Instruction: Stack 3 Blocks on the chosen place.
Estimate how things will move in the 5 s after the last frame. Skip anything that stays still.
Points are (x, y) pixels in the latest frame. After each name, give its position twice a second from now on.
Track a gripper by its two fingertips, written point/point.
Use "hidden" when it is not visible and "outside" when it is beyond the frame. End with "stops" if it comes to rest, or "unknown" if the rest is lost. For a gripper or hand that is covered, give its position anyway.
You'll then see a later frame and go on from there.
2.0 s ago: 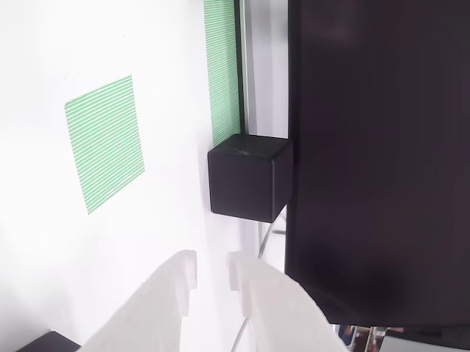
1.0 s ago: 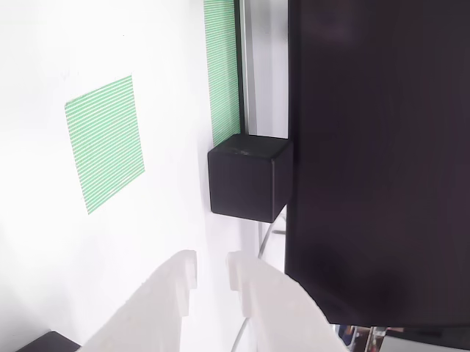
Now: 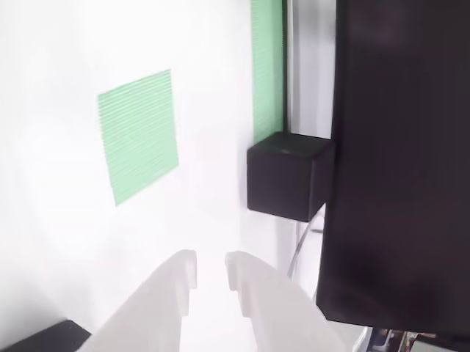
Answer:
black cube with rounded edges: (290, 176) (262, 134) (285, 98) (301, 86) (269, 68) (261, 75) (272, 105) (275, 139) (272, 170) (272, 194) (278, 206)
white two-finger gripper: (194, 251)/(228, 252) (194, 251)/(228, 252) (194, 251)/(228, 252) (194, 251)/(228, 252) (194, 251)/(249, 250) (194, 251)/(303, 246) (194, 251)/(364, 246) (194, 251)/(389, 248) (194, 251)/(394, 248) (194, 251)/(398, 249) (193, 251)/(402, 249)

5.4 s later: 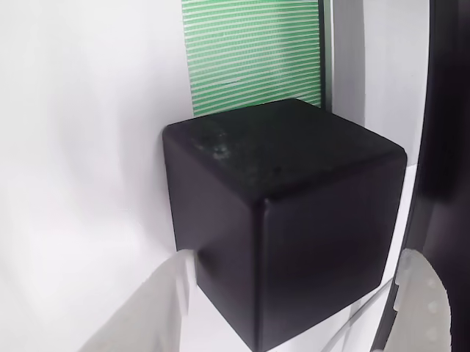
black cube with rounded edges: (283, 216) (290, 224) (291, 244) (285, 243) (284, 247) (286, 249) (287, 251) (292, 256) (291, 256) stops
white two-finger gripper: (192, 251)/(405, 249) (193, 251)/(406, 249) (193, 251)/(405, 249) (193, 251)/(397, 249) (192, 250)/(397, 249) (192, 250)/(397, 249) (192, 250)/(397, 249) (193, 250)/(401, 249) (192, 250)/(396, 248) (189, 249)/(387, 247) (189, 249)/(386, 247)

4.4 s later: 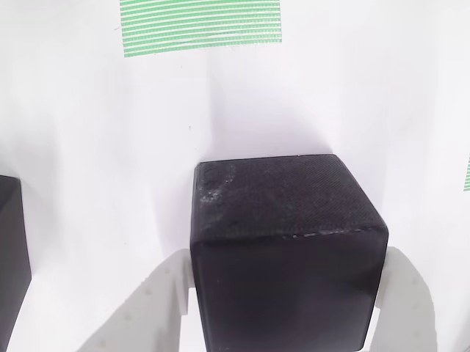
black cube with rounded edges: (289, 254) (288, 254) (288, 254) (288, 254) (288, 254) (287, 252) (286, 248) (282, 235) (264, 235) (225, 312) (163, 341)
black cube with sharp edges and a seam: hidden hidden hidden hidden hidden hidden hidden hidden (459, 33) (439, 126) (413, 136)
white two-finger gripper: (189, 249)/(388, 247) (189, 249)/(386, 247) (189, 249)/(386, 247) (189, 249)/(386, 247) (189, 249)/(386, 247) (190, 249)/(393, 248) (192, 249)/(401, 249) (193, 249)/(408, 249) stops

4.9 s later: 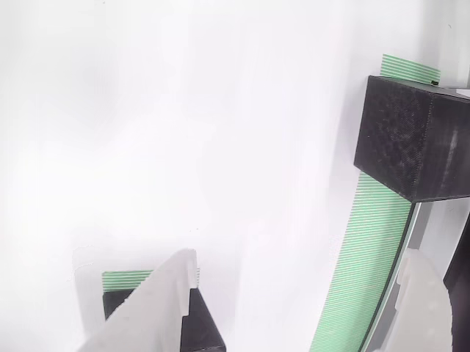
black cube with rounded edges: (163, 341) hidden hidden hidden hidden hidden hidden hidden hidden hidden (94, 341)
black cube with sharp edges and a seam: (422, 138) (376, 128) (334, 136) (324, 121) (303, 138) (286, 174) (297, 190) (311, 194) (353, 176) (391, 142) (393, 86)
white two-finger gripper: (194, 249)/(408, 249) (194, 250)/(418, 251) stops

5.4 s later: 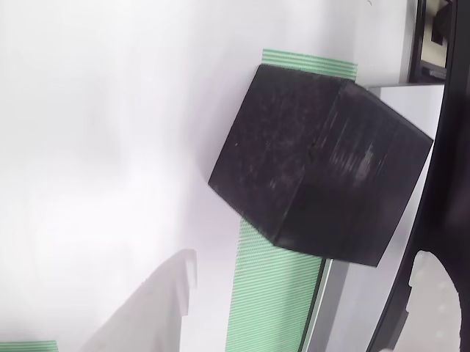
black cube with rounded edges: hidden hidden hidden hidden (30, 303) (15, 249) (12, 228) (21, 215) (33, 203) (35, 201) (22, 211)
black cube with sharp edges and a seam: (319, 165) (301, 263) (318, 297) (322, 323) (294, 275) (249, 201) (249, 194) (283, 195) (323, 197) (342, 201) (329, 210)

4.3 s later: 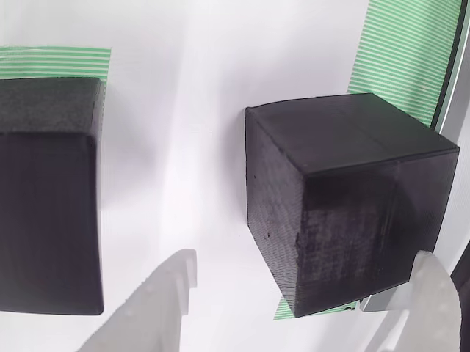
black cube with rounded edges: (40, 197) (27, 207) (14, 218) (14, 223) (16, 228) (19, 219) (24, 195) (28, 183) (28, 220) (22, 212) (41, 174)
black cube with sharp edges and a seam: (347, 198) (334, 206) (322, 215) (306, 221) (312, 232) (294, 225) (276, 202) (266, 191) (288, 232) stops
white two-finger gripper: (194, 250)/(420, 251) (194, 250)/(424, 252) (194, 250)/(429, 253) (194, 249)/(438, 254) (194, 250)/(435, 254) (192, 249)/(418, 251) (191, 249)/(404, 248) (190, 249)/(395, 247) (191, 249)/(406, 248) (187, 249)/(388, 247) (187, 249)/(387, 247)

